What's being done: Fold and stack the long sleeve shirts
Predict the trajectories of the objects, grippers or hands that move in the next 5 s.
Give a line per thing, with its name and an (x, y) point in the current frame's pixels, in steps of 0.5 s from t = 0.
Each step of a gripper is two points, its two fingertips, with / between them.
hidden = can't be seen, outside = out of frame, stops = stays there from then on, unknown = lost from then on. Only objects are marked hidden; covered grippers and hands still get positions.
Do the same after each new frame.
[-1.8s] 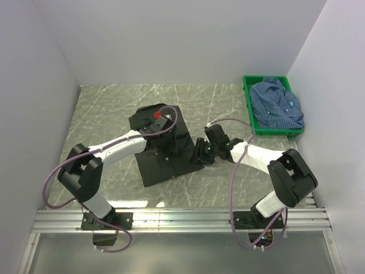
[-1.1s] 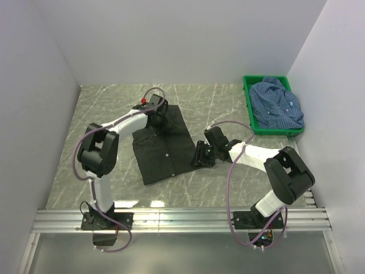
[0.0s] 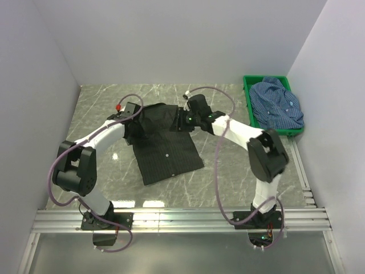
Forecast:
robot's left gripper: (135, 142)/(143, 139) (134, 151)/(138, 148) (140, 136)/(149, 131) (133, 140)/(142, 135) (121, 146)/(131, 142) (121, 145)/(131, 141) (122, 145)/(131, 141) (134, 143)/(142, 139) (167, 144)/(171, 142) (164, 131)/(174, 127) (144, 120)/(150, 116)
robot's right gripper: (170, 130)/(175, 130) (171, 137)/(176, 138) (175, 134)/(180, 135) (163, 137)/(170, 138) (157, 143)/(164, 143) (152, 141)/(158, 141) (155, 134)/(155, 134) (166, 133)/(168, 133) (182, 156)/(187, 157) (193, 154)/(198, 155) (173, 163)/(180, 163)

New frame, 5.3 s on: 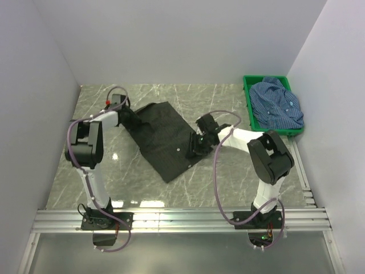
black pinstriped shirt: (165, 141) (165, 144) (163, 146) (162, 146) (160, 146) stops
robot's left gripper: (138, 127)/(142, 123) (131, 161)/(137, 153) (162, 138)/(167, 134) (169, 139)/(171, 138) (159, 139)/(163, 136) (162, 145)/(167, 141) (159, 162)/(160, 161) (149, 163)/(154, 159) (164, 125)/(168, 122) (158, 128)/(161, 125) (155, 128)/(159, 123)
robot's right gripper: (187, 156)/(193, 157) (197, 121)/(203, 122) (183, 120)/(189, 123) (178, 132)/(183, 135) (189, 128)/(193, 131) (182, 141)/(186, 143) (187, 157)/(191, 160) (198, 155)/(203, 157) (182, 113)/(187, 116) (178, 121)/(182, 125) (195, 113)/(199, 118)

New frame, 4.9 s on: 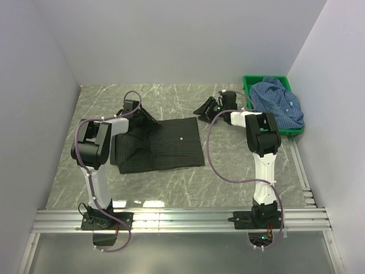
black pinstriped shirt: (159, 146) (157, 146) (156, 147) (155, 147) (155, 147) (155, 147) (156, 147) (159, 148) (171, 149) (183, 140) (186, 136)
robot's left gripper: (156, 128)/(160, 124) (152, 120)/(161, 113) (175, 144)/(186, 144) (185, 159)/(195, 164) (193, 161)/(200, 166) (192, 160)/(192, 160) (193, 158)/(193, 158) (197, 158)/(198, 159) (177, 142)/(191, 143) (141, 153)/(149, 149) (150, 153)/(151, 152)
robot's right gripper: (193, 113)/(197, 118) (201, 126)/(209, 131) (195, 156)/(200, 159) (194, 157)/(194, 157) (193, 156)/(193, 156) (190, 151)/(197, 155) (185, 144)/(194, 151) (187, 146)/(188, 146) (203, 144)/(203, 144) (214, 133)/(214, 133) (215, 123)/(215, 123)

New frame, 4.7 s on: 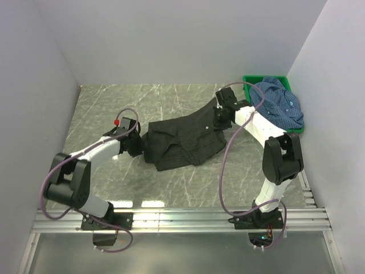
black pinstriped shirt: (187, 138) (186, 136) (179, 138) (177, 140) (176, 141) stops
robot's left gripper: (143, 153)/(147, 150) (152, 153)/(153, 152) (153, 153)/(154, 153) (154, 154)/(154, 153) (154, 154)/(154, 154) (154, 154)/(154, 154) (154, 154)/(154, 154) (149, 157)/(151, 156) (162, 146)/(167, 142) (174, 159)/(177, 158) (174, 161)/(176, 160)
robot's right gripper: (215, 130)/(215, 130) (211, 120)/(211, 120) (185, 132)/(185, 132) (174, 143)/(176, 142) (167, 144)/(168, 144) (167, 140)/(167, 140) (163, 142)/(165, 142) (159, 142)/(167, 140) (185, 139)/(191, 140) (188, 148)/(194, 149) (186, 149)/(191, 151)

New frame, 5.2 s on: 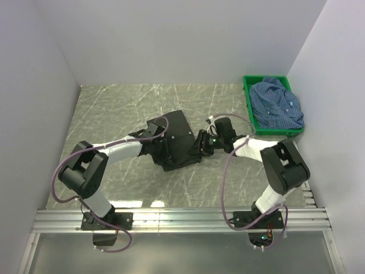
black pinstriped shirt: (173, 141) (174, 142) (174, 142) (174, 143) (173, 143) (172, 144) (172, 143) (172, 143) (172, 143) (173, 143) (169, 148)
robot's left gripper: (172, 165)/(174, 164) (170, 169)/(172, 168) (168, 133)/(172, 130) (162, 137)/(164, 135) (160, 124)/(162, 122) (156, 122)/(158, 121) (149, 122)/(152, 118) (169, 147)/(174, 143) (160, 154)/(169, 148) (160, 160)/(165, 158) (143, 138)/(151, 135)
robot's right gripper: (188, 152)/(192, 154) (194, 157)/(197, 160) (180, 121)/(185, 123) (173, 133)/(178, 137) (171, 114)/(176, 118) (169, 116)/(173, 121) (183, 111)/(188, 116) (184, 143)/(188, 147) (193, 143)/(200, 145) (196, 154)/(200, 155) (171, 172)/(172, 172)

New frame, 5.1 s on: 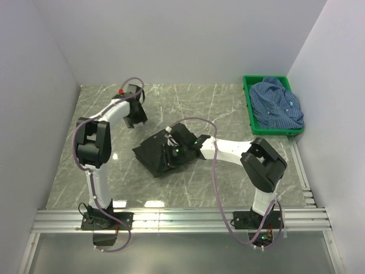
robot's left gripper: (135, 127)/(144, 124) (129, 153)/(143, 141) (147, 172)/(153, 167) (140, 149)/(143, 147) (137, 132)/(156, 130) (170, 158)/(185, 168) (178, 165)/(181, 168) (183, 164)/(183, 164) (188, 164)/(188, 164) (191, 165)/(191, 165) (171, 137)/(188, 139)
robot's right gripper: (159, 171)/(163, 171) (182, 151)/(192, 150) (194, 150)/(202, 152) (183, 170)/(185, 170) (187, 152)/(199, 155) (212, 146)/(226, 154) (215, 149)/(227, 157) (196, 150)/(205, 161) (183, 148)/(190, 159) (183, 154)/(184, 155) (189, 148)/(189, 148)

